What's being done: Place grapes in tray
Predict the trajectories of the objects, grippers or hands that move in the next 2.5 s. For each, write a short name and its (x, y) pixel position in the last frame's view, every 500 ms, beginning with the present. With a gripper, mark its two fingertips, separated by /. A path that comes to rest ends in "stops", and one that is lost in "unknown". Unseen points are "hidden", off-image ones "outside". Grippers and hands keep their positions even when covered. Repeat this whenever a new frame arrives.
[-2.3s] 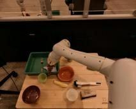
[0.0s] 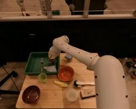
robot's right gripper: (49, 58)/(48, 57) (49, 58)/(48, 57) (48, 58)/(48, 58) (48, 58)/(47, 58) (50, 60)/(46, 57) (53, 62)/(43, 54)

